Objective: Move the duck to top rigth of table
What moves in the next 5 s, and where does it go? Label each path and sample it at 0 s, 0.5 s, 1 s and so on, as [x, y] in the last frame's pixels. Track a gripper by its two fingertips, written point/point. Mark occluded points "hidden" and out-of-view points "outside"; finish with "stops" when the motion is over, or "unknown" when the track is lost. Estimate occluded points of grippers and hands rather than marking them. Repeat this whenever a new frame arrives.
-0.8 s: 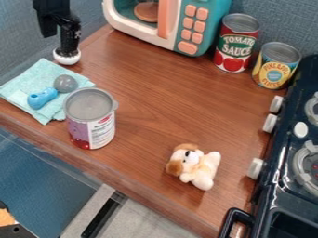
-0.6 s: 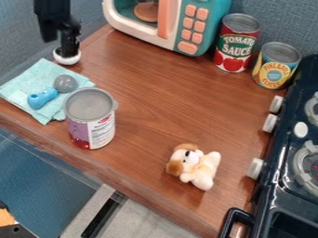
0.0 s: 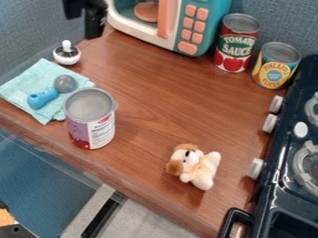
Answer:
small white and brown plush dog: [194, 166] [194, 166] [194, 166] [194, 166] [191, 167] [186, 161] [180, 132] [202, 98] [233, 83] [240, 84] [240, 84]
black robot gripper: [92, 38]/[90, 25] [155, 81]/[152, 61] [197, 134]/[196, 108] [212, 169]/[211, 140] [201, 184]/[205, 154] [195, 180]/[199, 161] [188, 148]/[192, 134] [209, 113]/[212, 101] [239, 97]/[240, 86] [246, 99]/[247, 86] [244, 104]/[246, 81]

